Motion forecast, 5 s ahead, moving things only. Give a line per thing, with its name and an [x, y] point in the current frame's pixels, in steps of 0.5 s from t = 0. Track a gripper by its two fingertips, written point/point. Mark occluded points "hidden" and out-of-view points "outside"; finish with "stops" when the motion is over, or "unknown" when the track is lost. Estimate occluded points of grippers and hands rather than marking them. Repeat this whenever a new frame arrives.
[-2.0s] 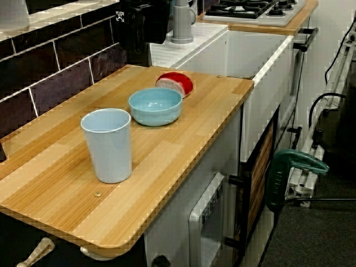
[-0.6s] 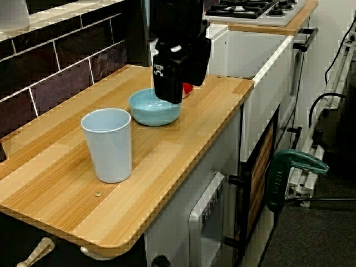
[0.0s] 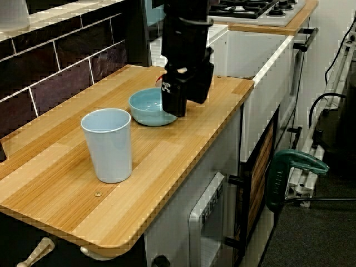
light blue bowl: [156, 107] [152, 105] [138, 102] [130, 99] [125, 98] [120, 97] [117, 96] [117, 96] [121, 94] [130, 90] [139, 85]
black robot gripper: [177, 116]/[197, 102] [176, 123]/[196, 110] [157, 123]/[177, 110] [147, 115]/[167, 102] [142, 101]/[163, 88] [137, 86]/[159, 74] [132, 79]/[154, 68] [126, 82]/[148, 71] [127, 83]/[148, 72] [139, 79]/[159, 68] [151, 76]/[171, 64]

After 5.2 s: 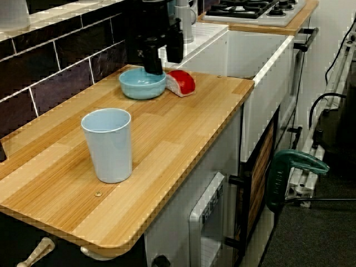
light blue bowl: [143, 83] [154, 79] [165, 76] [169, 74] stops
red and white toy sushi: [180, 83] [187, 82] [194, 81] stops
black robot gripper: [156, 75]/[175, 62] [170, 68]/[190, 56] [184, 61]/[205, 50] [185, 53]/[207, 43] [170, 59]/[194, 49] [154, 70]/[181, 58] [137, 80]/[167, 68] [126, 88]/[154, 74] [123, 108]/[149, 91] [119, 123]/[143, 104] [116, 120]/[139, 100]

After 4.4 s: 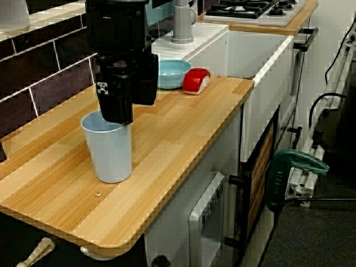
pale blue plastic cup: [107, 145] [106, 146] [105, 146] [105, 146] [105, 146] [104, 145] [103, 142] [106, 134] [115, 113] [119, 82] [120, 66]
black robot gripper: [120, 123]/[144, 105] [116, 120]/[140, 101] [112, 118]/[135, 98] [108, 116]/[131, 97] [105, 120]/[128, 102] [105, 129]/[127, 111] [106, 139]/[126, 122] [112, 122]/[122, 114] [122, 98]/[130, 93] [127, 68]/[136, 63] [128, 53]/[137, 48]

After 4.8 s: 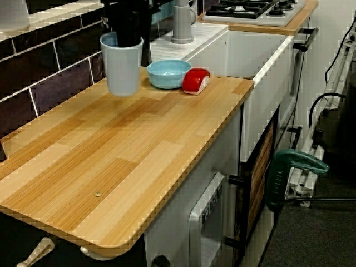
pale blue plastic cup: [122, 63] [118, 70] [114, 77] [114, 82] [116, 86] [118, 89] stops
black robot gripper: [131, 50]/[139, 45] [125, 57]/[133, 52] [120, 64]/[128, 59] [117, 68]/[129, 62] [116, 70]/[134, 61] [116, 72]/[139, 61] [124, 62]/[147, 52] [135, 50]/[157, 40] [142, 56]/[161, 45] [149, 66]/[164, 55] [156, 76]/[166, 65]

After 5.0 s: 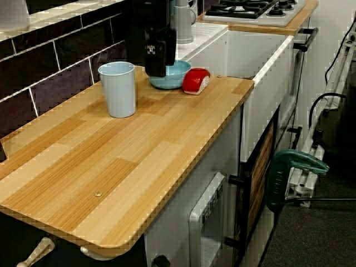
light blue bowl: [169, 74] [169, 74] [169, 74] [169, 75] [169, 74] [168, 72] [159, 62] [151, 53] [133, 76] [117, 105] [119, 123]
black robot gripper: [156, 76]/[166, 65] [158, 83]/[166, 70] [159, 90]/[166, 76] [160, 97]/[166, 82] [161, 94]/[165, 83] [160, 88]/[162, 83] [149, 81]/[152, 75] [139, 74]/[142, 68] [121, 98]/[125, 91] [107, 126]/[111, 119] [111, 141]/[115, 134]

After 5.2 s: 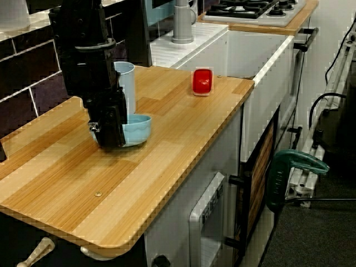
black robot gripper: [113, 147]/[117, 140] [114, 145]/[124, 128] [119, 132]/[135, 111] [129, 102]/[151, 87] [140, 72]/[167, 62] [154, 62]/[185, 55] [168, 53]/[202, 47] [184, 59]/[218, 55] [193, 67]/[226, 63] [191, 77]/[223, 72] [190, 83]/[222, 78]

